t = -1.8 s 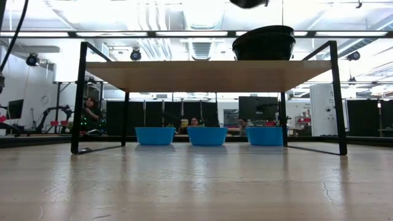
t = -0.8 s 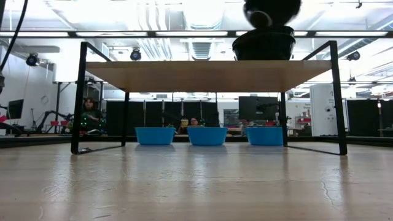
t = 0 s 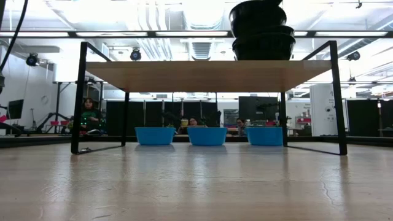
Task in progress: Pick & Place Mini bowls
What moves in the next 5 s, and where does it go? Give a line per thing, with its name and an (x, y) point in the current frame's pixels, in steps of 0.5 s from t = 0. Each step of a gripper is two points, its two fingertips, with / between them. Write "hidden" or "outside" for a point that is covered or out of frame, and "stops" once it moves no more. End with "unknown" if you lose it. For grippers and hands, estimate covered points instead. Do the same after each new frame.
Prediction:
black bowl: (258, 20) (264, 28) (266, 32) (266, 35) stops
left gripper: outside outside outside outside outside outside (164, 38)/(172, 31) (161, 46)/(170, 39) stops
right gripper: (271, 12)/(268, 10) (277, 21)/(273, 18) outside outside outside outside (260, 34)/(255, 30) (273, 63)/(263, 60) (283, 110)/(272, 106) (288, 131)/(277, 129) (286, 130)/(279, 130)

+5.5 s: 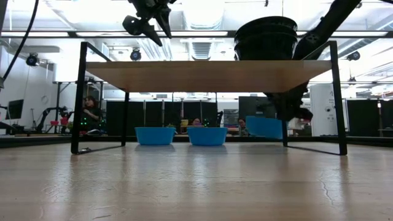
blue bowl: (265, 127) (254, 83) (233, 46) (219, 21) (210, 10) (204, 9) (199, 8) (186, 11) (171, 15) (164, 42) (160, 55)
left gripper: (162, 46)/(171, 39) (171, 41)/(181, 33) (189, 19)/(196, 12) (191, 7)/(194, 4) (191, 5)/(191, 2) (189, 9)/(189, 6) (186, 13)/(187, 10) (173, 15)/(174, 12) (156, 16)/(158, 14) (149, 37)/(152, 35) (144, 50)/(147, 49)
right gripper: (283, 127)/(281, 126) (270, 83)/(268, 81) (245, 44)/(243, 42) (230, 19)/(229, 16) outside outside outside outside outside (218, 6)/(211, 3) (219, 8)/(212, 6)

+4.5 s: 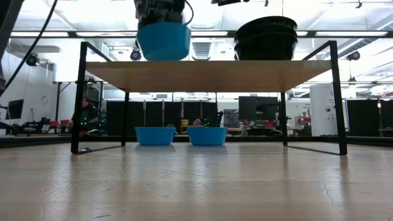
blue bowl: (164, 42) (160, 55) (164, 56) (168, 57) stops
blue bowl: (155, 136) (155, 136) (155, 136) (155, 136) (155, 136) (155, 136) (156, 136) (156, 136) (164, 115) (171, 68) (170, 27)
left gripper: (149, 37)/(152, 35) (144, 50)/(147, 49) (143, 52)/(152, 51) (142, 57)/(156, 56) (142, 76)/(154, 74) (145, 106)/(152, 104) (137, 126)/(147, 124) (137, 133)/(143, 132) (147, 111)/(150, 111) (153, 65)/(156, 64) (150, 27)/(153, 25)
right gripper: (218, 6)/(211, 3) (219, 8)/(212, 6) (220, 10)/(213, 8) (220, 12)/(213, 10) (220, 13)/(213, 11) (220, 13)/(214, 11) (220, 15)/(213, 13) (220, 16)/(213, 14) stops

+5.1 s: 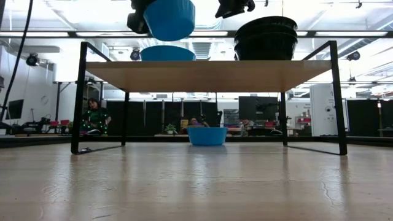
blue bowl: (170, 20) (167, 36) (168, 45) (170, 55) stops
blue bowl: (207, 136) (207, 136) (207, 136) (207, 136) (207, 136) (207, 136) (207, 136) (207, 136) (207, 136) (205, 113) (200, 87)
left gripper: (149, 20)/(152, 18) (144, 34)/(147, 32) (154, 41)/(159, 37) (163, 48)/(172, 42) (186, 36)/(190, 27) (186, 37)/(190, 29) (183, 40)/(188, 32) (182, 41)/(187, 33) (181, 42)/(187, 34) (181, 42)/(187, 34) (177, 39)/(183, 31)
right gripper: (223, 18)/(216, 17) (223, 18)/(216, 17) (223, 22)/(216, 21) (223, 26)/(216, 25) (225, 30)/(218, 29) (225, 58)/(219, 53) (224, 95)/(217, 90) (226, 118)/(218, 113) (228, 133)/(219, 128) (224, 114)/(218, 111) (216, 89)/(214, 87)

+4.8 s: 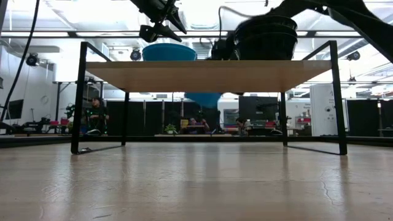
blue bowl: (204, 96) (194, 74) (184, 53) (175, 38) (171, 48) (170, 52) stops
left gripper: (181, 42)/(187, 34) (171, 34)/(177, 27) (161, 27)/(168, 19) (154, 21)/(160, 14) (154, 24)/(159, 16) (153, 19)/(156, 11) (151, 9)/(152, 2) (129, 3)/(128, 0) (109, 0)/(108, 0) (104, 4)/(103, 2) (104, 12)/(103, 9)
right gripper: (220, 97)/(217, 95) (211, 77)/(209, 75) (203, 57)/(201, 55) (196, 43)/(193, 40) (196, 49)/(189, 46) (192, 44)/(185, 41) (184, 31)/(181, 29) (201, 19)/(199, 18) (231, 10)/(229, 7) (269, 8)/(268, 5) (292, 17)/(292, 15)

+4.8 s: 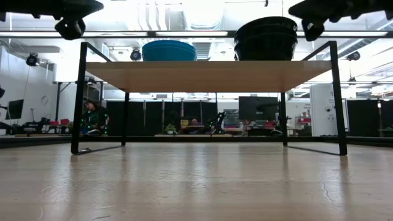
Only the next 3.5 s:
left gripper: (104, 7)/(103, 5) (104, 18)/(103, 16) (103, 29)/(103, 26) (104, 41)/(104, 39) stops
right gripper: (289, 12)/(289, 10) (297, 25)/(296, 22) (304, 37)/(304, 34) (307, 50)/(307, 48) stops

